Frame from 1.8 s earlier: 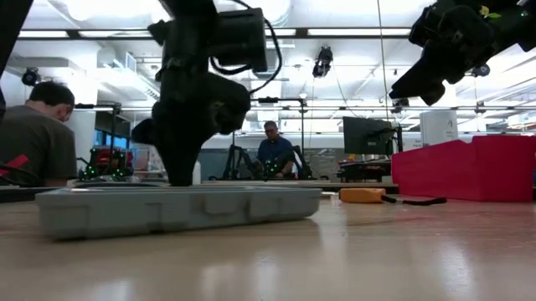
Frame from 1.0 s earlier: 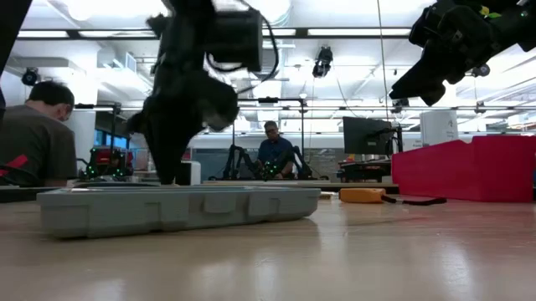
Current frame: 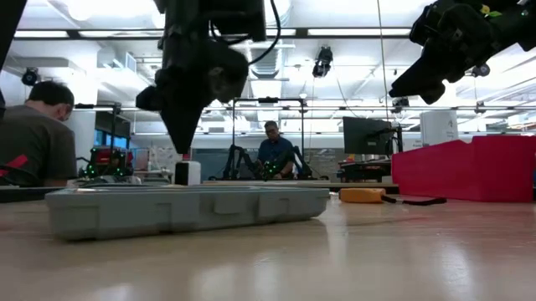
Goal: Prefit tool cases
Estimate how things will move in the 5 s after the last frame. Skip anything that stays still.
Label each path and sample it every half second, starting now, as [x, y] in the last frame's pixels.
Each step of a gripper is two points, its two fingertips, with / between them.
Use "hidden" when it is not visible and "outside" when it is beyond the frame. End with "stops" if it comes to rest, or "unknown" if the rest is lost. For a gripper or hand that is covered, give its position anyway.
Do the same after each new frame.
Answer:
gray plastic tool case: [187, 212] [180, 212] [177, 212] [177, 212] [175, 212] [180, 211] [184, 210] [186, 210] stops
robot's left gripper: [182, 153]/[182, 153] [180, 196]/[180, 196] [186, 139]/[186, 139] [118, 146]/[118, 146] [101, 165]/[101, 165] [99, 195]/[99, 195] [133, 163]/[133, 163] [129, 189]/[129, 189] [167, 157]/[167, 157] [166, 169]/[171, 170] [149, 191]/[152, 194]

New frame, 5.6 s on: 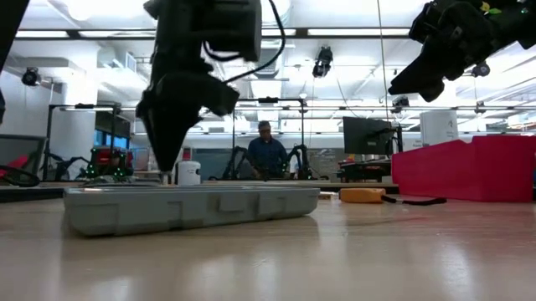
gray plastic tool case: [190, 209] [190, 210] [185, 211] [163, 212] [148, 213] [138, 214] [126, 215] stops
robot's left gripper: [163, 171]/[166, 171] [168, 193]/[171, 194] [171, 158]/[174, 157] [150, 204]/[153, 203] [168, 154]/[172, 152] [138, 199]/[141, 198] [159, 158]/[161, 158] [111, 149]/[112, 149] [133, 141]/[135, 138] [81, 150]/[85, 146] [91, 127]/[95, 122]
robot's right gripper: [392, 85]/[390, 91] [392, 85]/[390, 90] [393, 85]/[390, 91] [393, 86]/[390, 91] [392, 85]/[390, 91] [393, 86]/[390, 91] [397, 87]/[394, 92] [405, 81]/[399, 89] [388, 94]/[382, 102] [339, 83]/[328, 95] [294, 95]/[281, 107]

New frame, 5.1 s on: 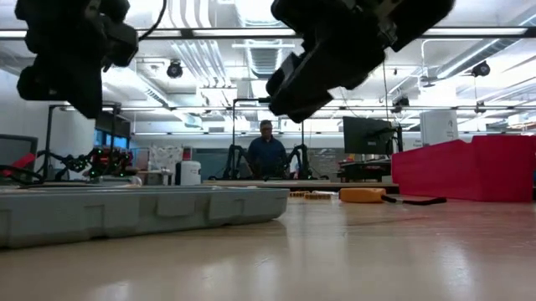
gray plastic tool case: [126, 215] [125, 215] [119, 212] [111, 205] [119, 206] [120, 207] [120, 207] [120, 207] [152, 206] [211, 205] [281, 204]
robot's left gripper: [93, 117]/[97, 112] [103, 89]/[105, 82] [109, 85]/[112, 79] [115, 84]/[118, 78] [86, 146]/[90, 143] [60, 168]/[66, 167] [40, 167]/[46, 168] [29, 177]/[35, 179] [43, 199]/[49, 201] [90, 203]/[98, 201] [153, 203]/[159, 201]
robot's right gripper: [289, 97]/[276, 109] [267, 156]/[256, 163] [271, 188]/[263, 192] [257, 190]/[255, 191] [271, 166]/[265, 167] [243, 141]/[239, 143] [256, 163]/[254, 164] [281, 172]/[277, 173] [318, 100]/[313, 104] [351, 134]/[347, 136] [357, 124]/[352, 126]

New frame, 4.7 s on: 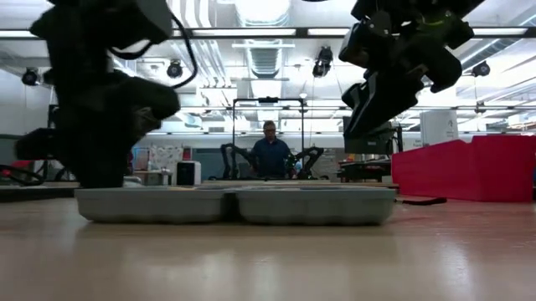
gray plastic tool case: [235, 205] [312, 204] stops
robot's left gripper: [109, 207]/[115, 206] [161, 192]/[166, 191] [190, 121]/[197, 119] [236, 126]/[247, 123] [235, 127]/[247, 124] [225, 139]/[237, 137] [225, 138]/[238, 136] [226, 137]/[238, 135] [226, 136]/[238, 134] [225, 137]/[238, 134] [246, 129]/[258, 125]
robot's right gripper: [352, 136]/[347, 138] [366, 116]/[362, 118] [374, 116]/[370, 118] [376, 141]/[372, 142] [378, 179]/[370, 179] [405, 190]/[396, 190] [428, 198]/[415, 198] [437, 207]/[423, 205] [429, 206]/[426, 205] [419, 176]/[419, 176] [376, 135]/[376, 135]

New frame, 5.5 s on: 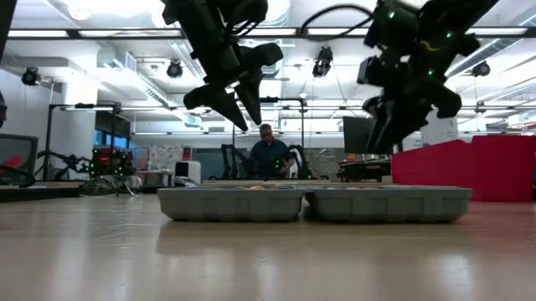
orange tape measure with black strap: hidden hidden hidden hidden hidden [365, 182] hidden [349, 184] [343, 173] [334, 177] [335, 174]
robot's left gripper: [247, 130]/[260, 124] [243, 132]/[257, 126] [241, 133]/[255, 127] [238, 134]/[252, 128] [235, 135]/[250, 129] [230, 136]/[247, 130] [229, 137]/[246, 130] [229, 136]/[246, 129] [262, 142]/[281, 133] [274, 150]/[294, 138] [284, 143]/[302, 131]
robot's right gripper: [375, 153]/[370, 152] [380, 186]/[367, 182] [369, 186]/[356, 182] [364, 157]/[354, 155] [382, 182]/[370, 178] [378, 205]/[366, 199] [368, 202]/[359, 197] [365, 191]/[357, 186] [361, 173]/[353, 172] [357, 167]/[357, 167] [355, 158]/[355, 158]

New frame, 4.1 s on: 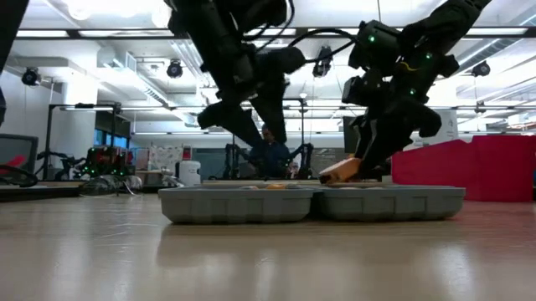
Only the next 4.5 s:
orange tape measure with black strap: [342, 171] [332, 178] [336, 173] [368, 149] [370, 140] hidden hidden hidden hidden hidden
robot's left gripper: [265, 151]/[284, 142] [275, 149]/[294, 137] [286, 142]/[304, 130] [307, 124]/[325, 109] [310, 119]/[333, 102] [314, 135]/[340, 116] [317, 141]/[344, 123] [273, 157]/[298, 146] [272, 145]/[295, 132] [272, 142]/[296, 129]
robot's right gripper: [361, 172]/[354, 171] [357, 167]/[357, 167] [352, 147]/[352, 147] [344, 107]/[344, 107] [329, 82]/[329, 82] [346, 117]/[346, 117] [377, 162]/[374, 162] [380, 195]/[372, 189] [381, 206]/[373, 199] [379, 195]/[374, 193]

